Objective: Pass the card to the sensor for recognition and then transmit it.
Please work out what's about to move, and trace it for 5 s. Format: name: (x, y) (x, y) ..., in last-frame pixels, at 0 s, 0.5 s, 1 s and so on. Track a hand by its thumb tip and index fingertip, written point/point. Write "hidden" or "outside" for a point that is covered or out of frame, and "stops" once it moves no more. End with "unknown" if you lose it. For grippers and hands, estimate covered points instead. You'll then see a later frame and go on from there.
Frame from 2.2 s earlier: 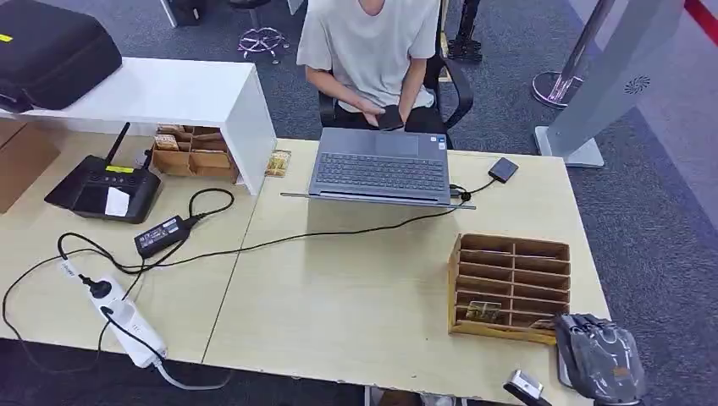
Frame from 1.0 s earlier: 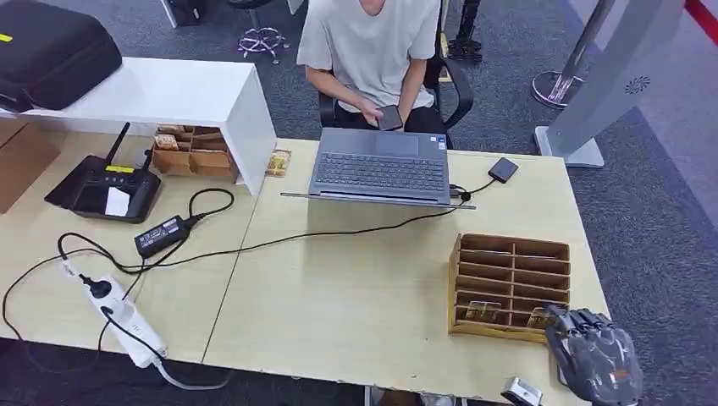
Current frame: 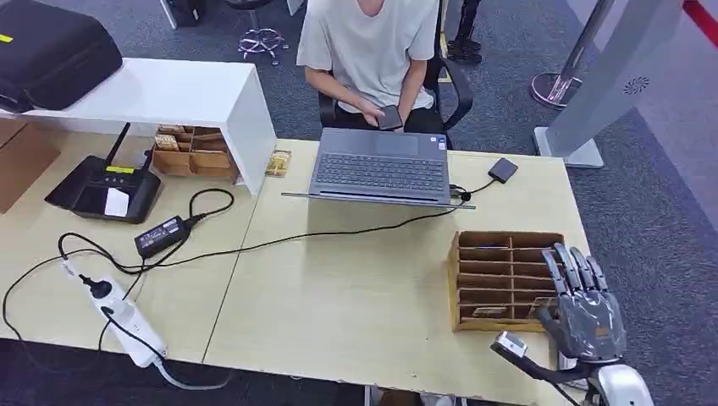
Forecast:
cardboard divider box: (508, 282) (505, 258) (505, 253) (505, 253) (505, 256) (504, 268) (504, 277) stops
yellow card in clear case: (536, 252) (520, 223) (517, 218) (517, 218) (519, 221) (528, 236) (534, 247) hidden hidden hidden hidden
robot hand: (538, 311)/(545, 251) (531, 277)/(534, 218) (530, 261)/(533, 201) (530, 249)/(535, 191) (533, 243)/(540, 188) (536, 249)/(540, 193) (545, 263)/(540, 202) (536, 261)/(527, 201) (527, 259)/(514, 200) (519, 260)/(503, 201) (516, 269)/(501, 210)
human hand on the left: (384, 113)/(377, 124) (382, 115)/(377, 125) (379, 118)/(374, 127) (377, 121)/(371, 129) (374, 122)/(369, 130) (372, 124)/(366, 130) (371, 124)/(365, 130) (373, 122)/(367, 130) stops
human hand on the right: (402, 120)/(393, 129) (402, 118)/(394, 128) (452, 140)/(457, 155) (504, 169)/(522, 184) (517, 196)/(534, 197) (531, 213)/(544, 213) (527, 211)/(541, 210) (488, 136)/(498, 135) (448, 62)/(455, 60) (417, 2)/(421, 0) (418, 3)/(422, 0)

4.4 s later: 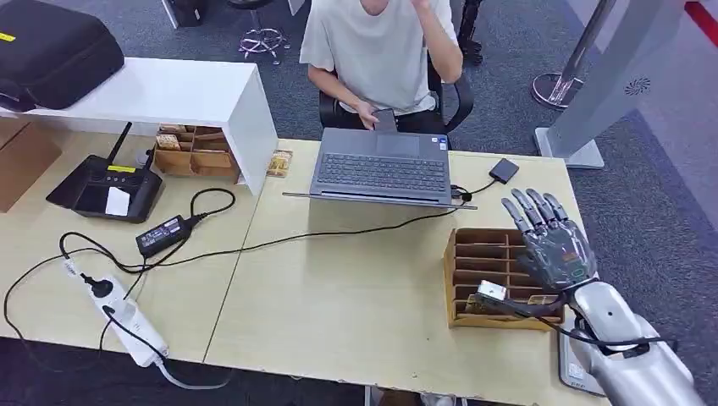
robot hand: (519, 258)/(504, 200) (517, 267)/(502, 208) (517, 272)/(503, 213) (523, 272)/(509, 212) (528, 272)/(515, 212) (531, 271)/(520, 224) (533, 270)/(524, 238) (534, 268)/(527, 247) (531, 264)/(524, 248) (528, 268)/(520, 221) (531, 252)/(522, 198)
human hand on the right: (416, 2)/(421, 0) (418, 3)/(422, 0) (418, 4)/(423, 0) (418, 5)/(422, 0) (418, 6)/(421, 0) (417, 8)/(420, 0) (416, 9)/(418, 0) (415, 9)/(418, 0) (415, 5)/(418, 0) (455, 69)/(471, 62) (512, 193)/(530, 195)

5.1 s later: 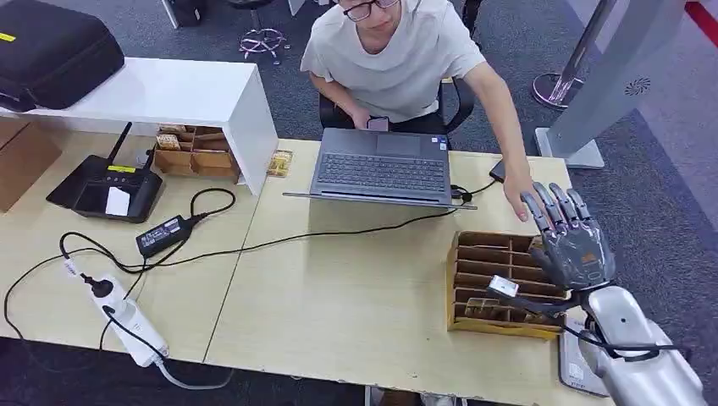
robot hand: (532, 248)/(523, 194) (533, 242)/(526, 187) (542, 240)/(537, 183) (547, 247)/(543, 186) (552, 255)/(540, 190) (560, 260)/(537, 192) (545, 274)/(536, 206) (530, 288)/(535, 221) (536, 289)/(551, 221) (541, 279)/(555, 211) (538, 275)/(550, 206)
human hand on the right: (524, 220)/(542, 224) (530, 229)/(546, 233) (527, 231)/(543, 241) (518, 230)/(538, 249) (484, 195)/(505, 212) (433, 136)/(452, 146) (431, 136)/(450, 147) stops

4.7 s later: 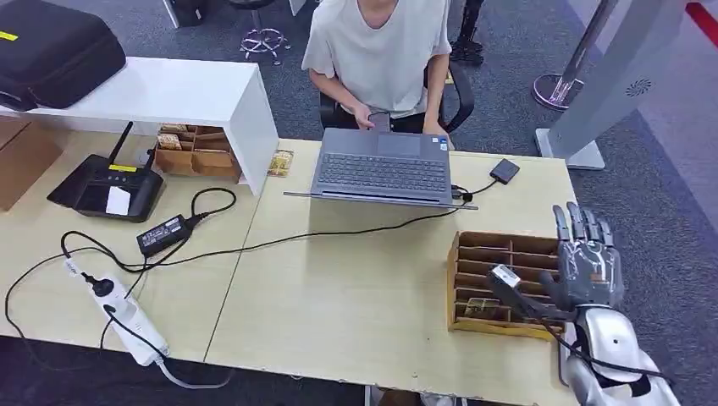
cardboard divider box: (507, 284) (507, 284) (507, 284) (507, 284) (507, 284) (507, 284) (506, 287) (504, 295) (501, 297) (499, 296) (500, 292)
yellow card in clear case: (540, 257) hidden hidden hidden hidden hidden hidden hidden hidden hidden (545, 141)
robot hand: (543, 275)/(556, 206) (535, 274)/(545, 206) (527, 274)/(534, 206) (519, 274)/(523, 205) (516, 274)/(517, 206) (520, 274)/(521, 207) (525, 270)/(528, 218) (526, 262)/(531, 241) (523, 261)/(528, 241) (535, 215)/(541, 194) (549, 136)/(554, 107)
human hand on the right: (429, 137)/(447, 149) (429, 137)/(447, 149) (429, 137)/(447, 149) (429, 137)/(447, 149) (429, 137)/(447, 149) (429, 137)/(447, 149) (429, 137)/(447, 149) (429, 137)/(447, 149) (431, 136)/(449, 149) (450, 125)/(462, 144) (489, 109)/(492, 138)

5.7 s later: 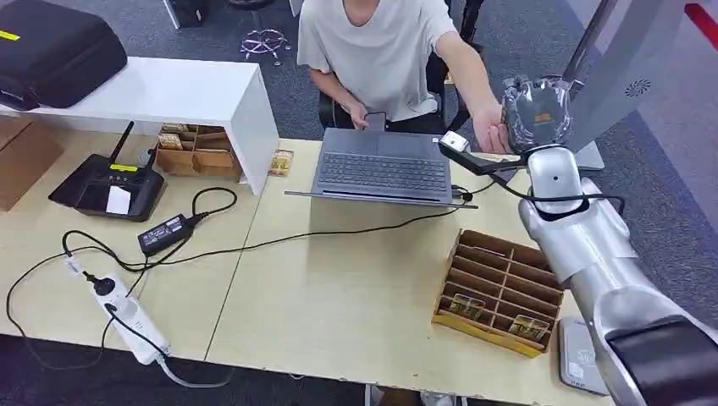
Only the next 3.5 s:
yellow card in clear case: hidden (316, 138) (309, 144) (296, 154) (284, 164) stops
robot hand: (507, 118)/(509, 86) (513, 115)/(506, 70) outside outside outside outside outside outside
human hand on the right: (504, 128)/(500, 151) (374, 131)/(366, 148) (321, 131)/(310, 142) (320, 128)/(307, 135) (319, 126)/(304, 127) (438, 195)/(438, 204) (508, 229)/(516, 243) (505, 219)/(512, 233)

